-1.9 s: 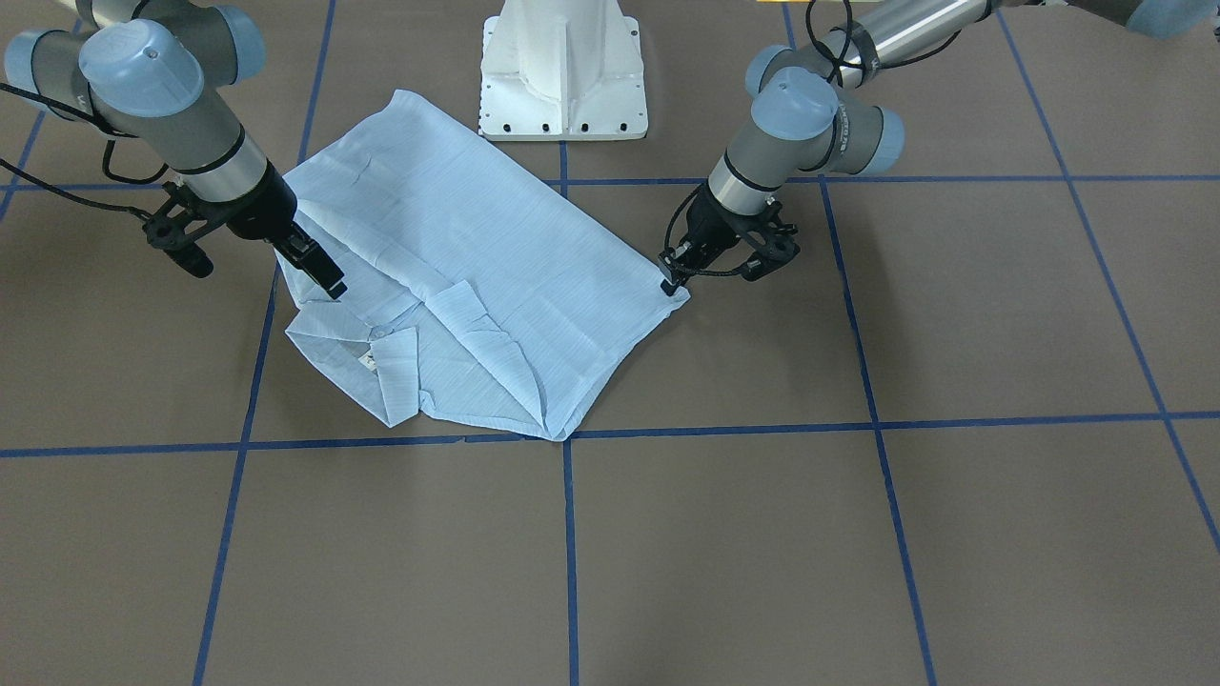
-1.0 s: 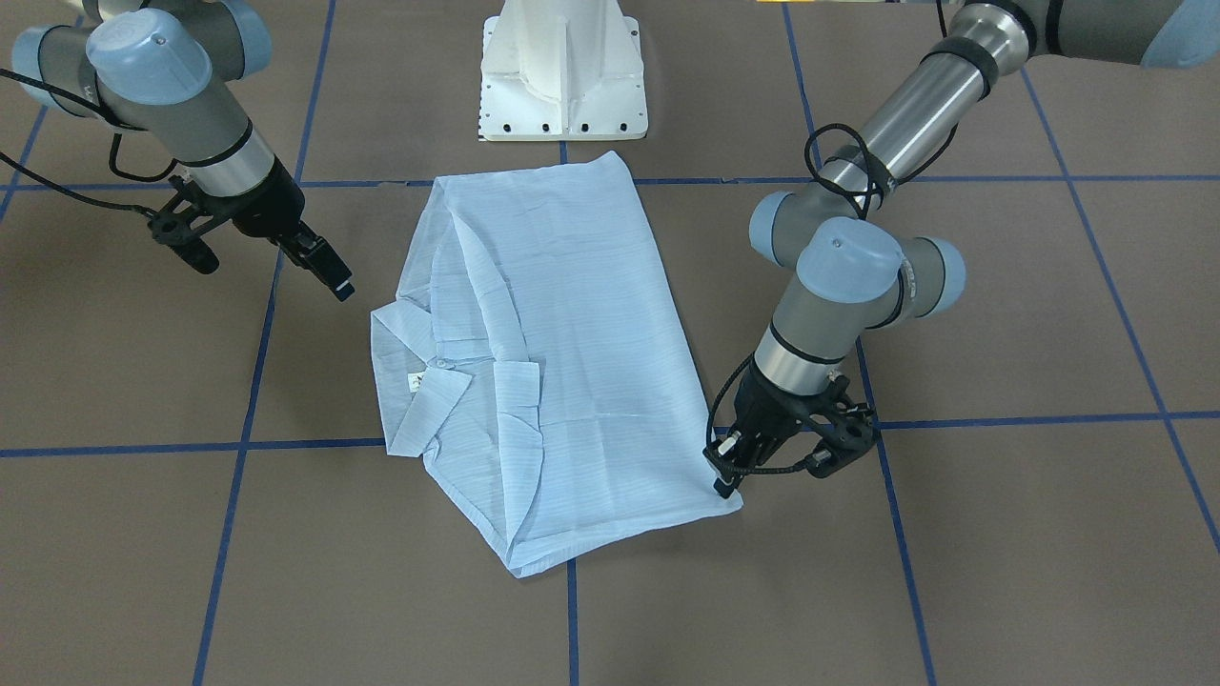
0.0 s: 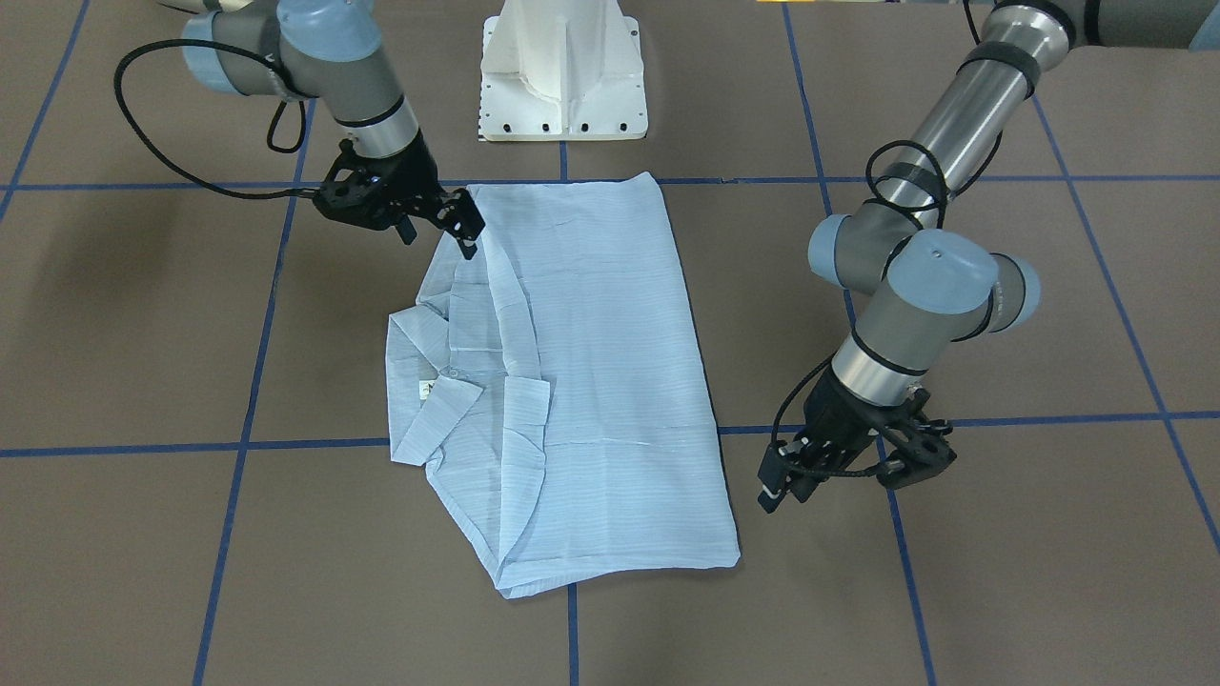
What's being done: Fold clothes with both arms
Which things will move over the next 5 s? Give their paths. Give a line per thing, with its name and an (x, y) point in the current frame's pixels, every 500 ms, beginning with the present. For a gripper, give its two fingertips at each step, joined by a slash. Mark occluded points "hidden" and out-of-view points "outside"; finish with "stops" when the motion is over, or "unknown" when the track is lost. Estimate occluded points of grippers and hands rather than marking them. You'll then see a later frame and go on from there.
robot's left gripper: (797, 500)/(766, 509) (847, 463)/(817, 468) (857, 459)/(827, 464) (861, 461)/(831, 466) (859, 458)/(829, 463) (854, 452)/(824, 456) (855, 451)/(824, 455) stops
robot's right gripper: (472, 255)/(416, 243) (525, 222)/(463, 228) (513, 231)/(453, 243) (443, 259)/(382, 272) (371, 267)/(306, 284) (413, 266)/(349, 268) (482, 238)/(436, 217) (495, 212)/(457, 186) stops

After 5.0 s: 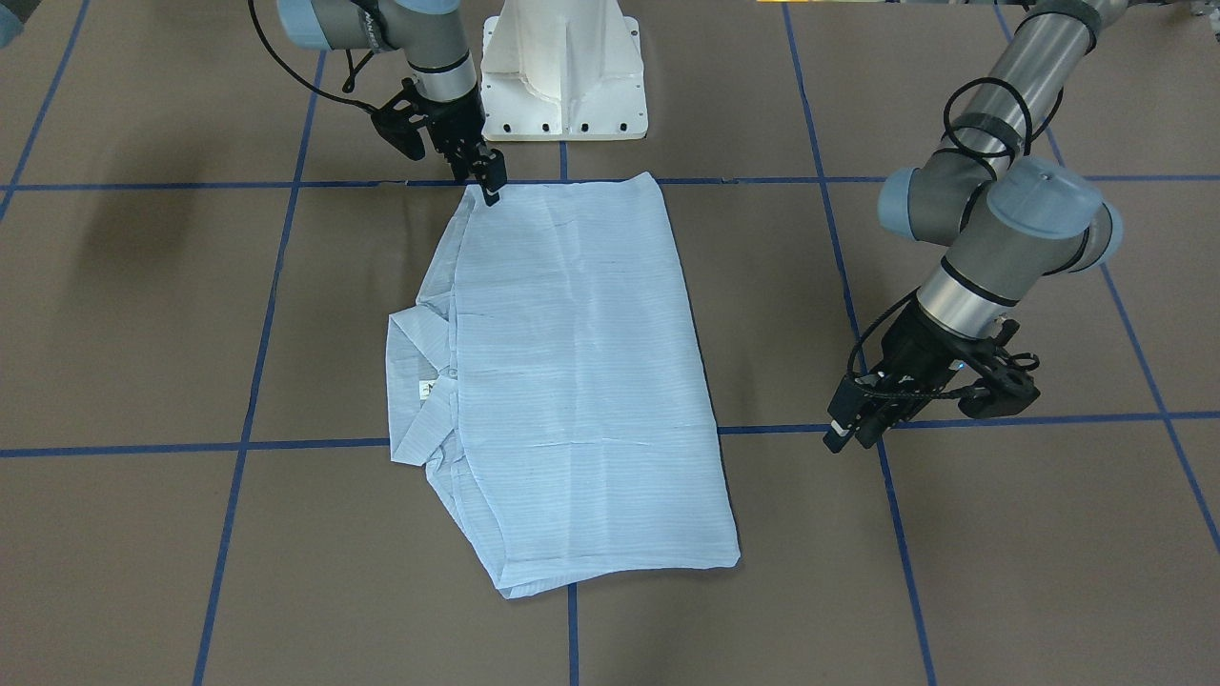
light blue shirt: (566, 389) (566, 388) (566, 387) (566, 387) (566, 387) (566, 387) (563, 372) (557, 348) (551, 324) (550, 336) (549, 348)
robot's left gripper: (860, 445)/(830, 449) (859, 444)/(829, 448) (795, 389)/(772, 395) (709, 254)/(689, 261) (669, 193)/(650, 203) (654, 181)/(636, 190) (646, 184)/(641, 186) (634, 165)/(634, 165) (625, 121)/(625, 122) (628, 86)/(628, 86) (657, 171)/(657, 171)
robot's right gripper: (493, 205)/(463, 182) (483, 197)/(480, 195) (484, 187)/(483, 187) (481, 179)/(481, 179) (482, 178)/(482, 178) (483, 178)/(483, 177) (483, 178)/(483, 177) (480, 168)/(480, 168) (477, 107)/(477, 107) (460, 93)/(460, 92) (452, 184)/(452, 184)

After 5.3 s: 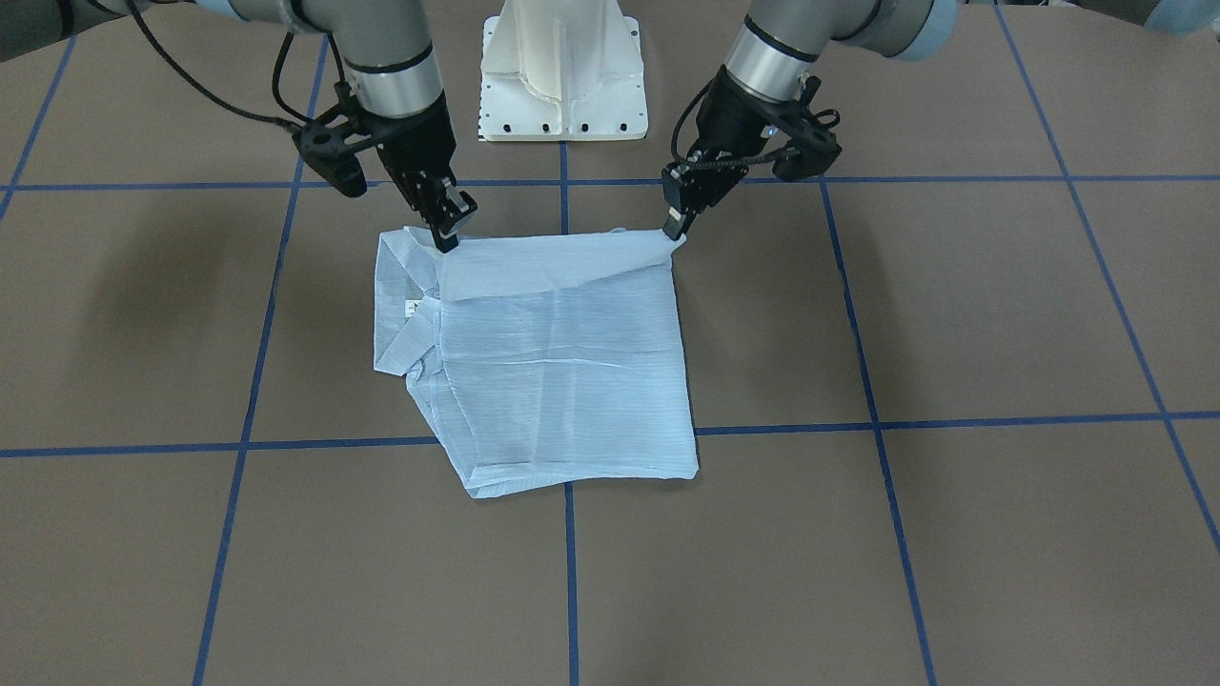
light blue shirt: (549, 354) (554, 369) (560, 384) (565, 398) stops
robot's left gripper: (672, 244)/(672, 244) (695, 371)/(695, 371) (707, 447)/(706, 448) (717, 486)/(717, 486) (782, 517)/(754, 531) (913, 519)/(878, 522) (1125, 486)/(1080, 473) (1190, 418)/(1141, 402) outside/(1215, 366) outside outside/(1218, 336)
robot's right gripper: (449, 254)/(449, 254) (465, 378)/(465, 377) (487, 458)/(487, 458) (495, 497)/(484, 488) (486, 535)/(434, 497) (367, 550)/(299, 518) (174, 529)/(97, 515) (47, 451)/outside outside outside outside

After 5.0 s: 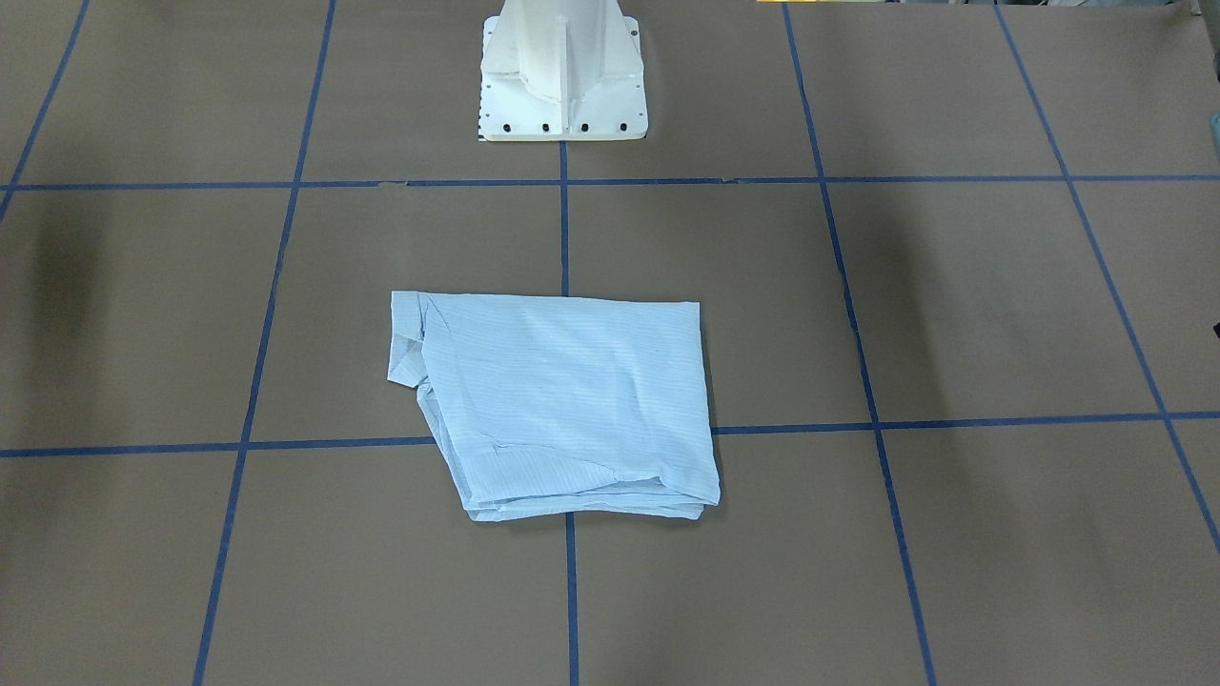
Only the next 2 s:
robot's left gripper: outside/(1218, 336) outside/(1216, 320) outside/(1218, 308) stops

